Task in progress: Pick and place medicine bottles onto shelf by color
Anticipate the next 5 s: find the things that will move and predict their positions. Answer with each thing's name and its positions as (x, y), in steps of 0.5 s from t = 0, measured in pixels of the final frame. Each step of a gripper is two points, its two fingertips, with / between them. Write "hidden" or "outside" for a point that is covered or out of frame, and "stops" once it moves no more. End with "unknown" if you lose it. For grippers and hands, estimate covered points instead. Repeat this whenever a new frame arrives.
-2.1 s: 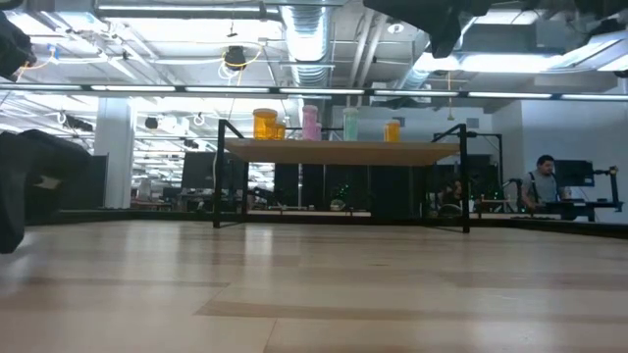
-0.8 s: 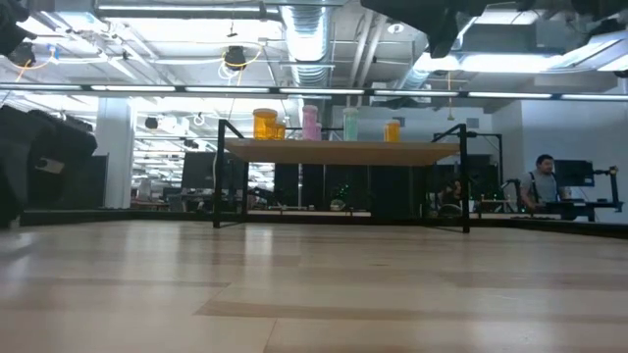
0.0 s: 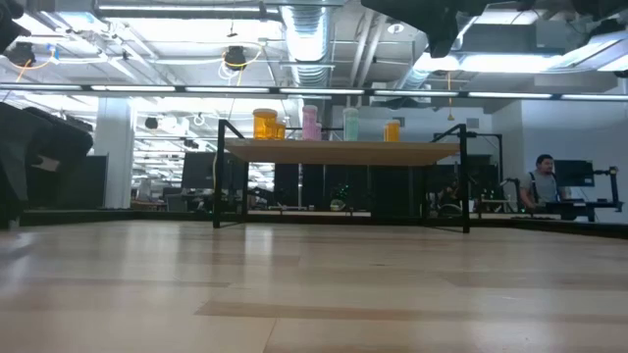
orange medicine bottle with white cap: hidden hidden hidden (58, 76) (218, 35) (276, 22) (277, 11) (267, 8) stops
robot's left gripper: (13, 211)/outside (12, 285)/outside outside (85, 143)/(38, 126) (241, 70)/(231, 56) (289, 46)/(282, 31) (260, 40)/(250, 20) (270, 33)/(261, 14) (272, 29)/(263, 10) (272, 27)/(264, 8) (274, 32)/(265, 15)
robot's right gripper: outside/(362, 2) outside/(362, 2) outside/(362, 2) outside outside outside outside outside/(261, 1) outside/(263, 13) outside/(260, 5) outside

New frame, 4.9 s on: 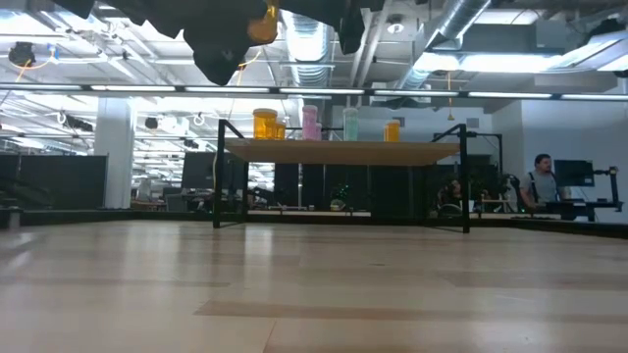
orange medicine bottle with white cap: (265, 6) (265, 9) (274, 19) (330, 51) (387, 84) (390, 101) (393, 119) (394, 126) stops
robot's left gripper: (274, 32)/(266, 14) (275, 38)/(266, 17) (263, 73)/(250, 54) (215, 61)/(206, 45) (207, 48)/(197, 28) (209, 45)/(200, 25) (213, 51)/(204, 33) (215, 57)/(207, 40) (215, 57)/(207, 40) (215, 54)/(207, 36) outside
robot's right gripper: outside outside outside/(267, 15) (301, 0)/(307, 18) (375, 67)/(383, 76) (395, 97)/(405, 102) (384, 123)/(394, 126) (383, 122)/(394, 126) (383, 115)/(399, 122) (404, 101)/(416, 114) outside

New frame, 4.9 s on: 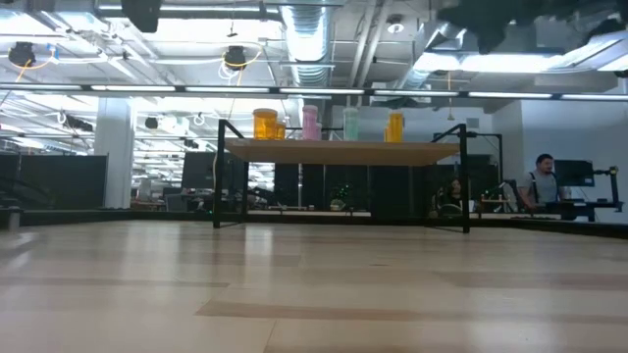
robot's left gripper: outside outside outside outside (132, 1)/(132, 1) outside (129, 57)/(129, 57) (124, 59)/(124, 59) stops
robot's right gripper: (443, 0)/(433, 22) outside (536, 0)/(536, 0) (533, 20)/(533, 20) (517, 68)/(517, 68) (505, 100)/(504, 102) (506, 105)/(504, 107) stops

